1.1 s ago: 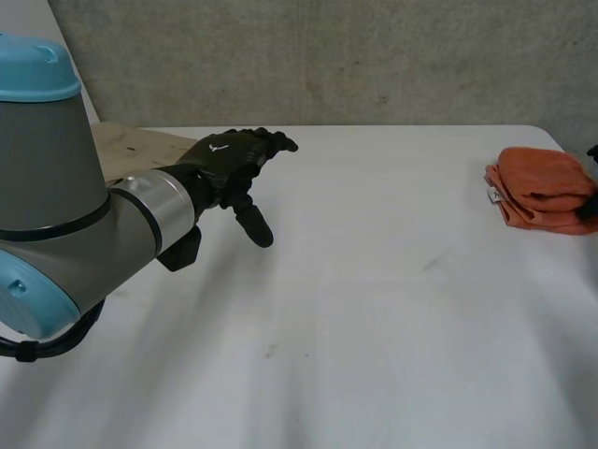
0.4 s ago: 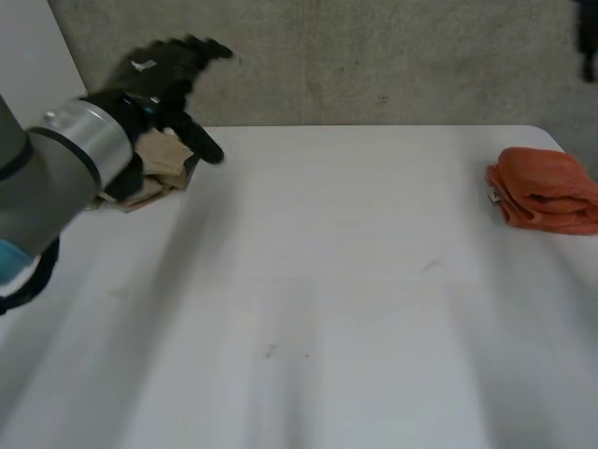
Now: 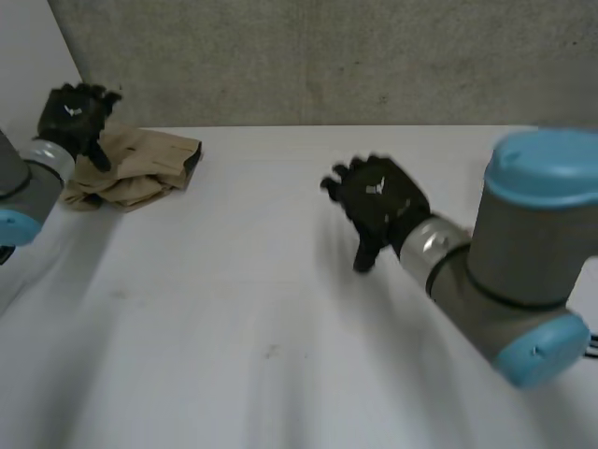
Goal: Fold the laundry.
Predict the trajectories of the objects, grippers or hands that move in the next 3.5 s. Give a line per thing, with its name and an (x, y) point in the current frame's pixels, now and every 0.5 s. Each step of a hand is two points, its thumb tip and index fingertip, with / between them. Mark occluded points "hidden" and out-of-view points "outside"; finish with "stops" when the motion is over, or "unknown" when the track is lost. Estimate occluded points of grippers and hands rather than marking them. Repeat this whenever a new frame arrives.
khaki shorts: (131, 166) (128, 164) (312, 299) (312, 299) (312, 299) (340, 288) (388, 269) (355, 276)
left black-gloved robot hand: (106, 167)/(119, 96) (139, 172)/(145, 135) (323, 337)/(380, 245) (256, 329)/(304, 241) (189, 321)/(227, 237) (175, 317)/(212, 233) (174, 312)/(211, 227) (194, 275)/(224, 185)
right black-gloved robot hand: (361, 268)/(324, 183) (429, 314)/(398, 228) (485, 266)/(466, 181) (453, 330)/(429, 240) (421, 395)/(392, 300) (434, 349)/(404, 270) (471, 247)/(441, 192) (332, 251)/(306, 214)

